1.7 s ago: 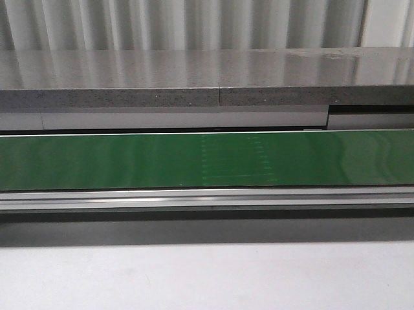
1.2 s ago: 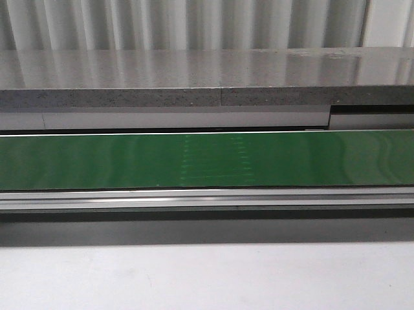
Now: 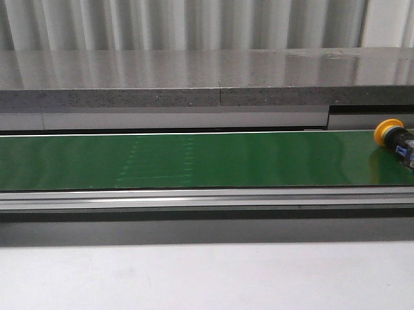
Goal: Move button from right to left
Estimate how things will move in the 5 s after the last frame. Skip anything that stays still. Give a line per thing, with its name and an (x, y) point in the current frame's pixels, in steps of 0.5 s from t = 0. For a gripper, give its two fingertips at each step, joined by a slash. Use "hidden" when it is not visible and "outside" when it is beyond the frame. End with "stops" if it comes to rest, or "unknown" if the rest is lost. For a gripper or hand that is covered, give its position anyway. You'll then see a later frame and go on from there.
yellow-capped push button with black and blue body: (405, 145) (384, 146) (362, 147) (339, 147) (314, 147) (291, 148) (269, 148) (247, 149) (223, 149) (199, 149) (175, 149)
robot's left gripper: outside outside outside outside outside outside outside outside outside outside (83, 131)/(139, 124)

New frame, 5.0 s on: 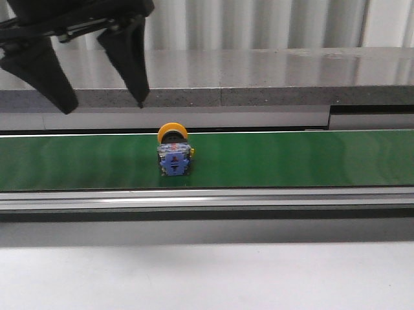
yellow-capped push button with black and blue body: (175, 149) (150, 150) (128, 150) (122, 115) (13, 72) hidden hidden hidden hidden hidden hidden
robot's left gripper: (83, 131)/(139, 124) (119, 170)/(172, 165) (119, 187)/(149, 186) (111, 150)/(137, 150) outside/(18, 106) outside outside outside outside outside outside

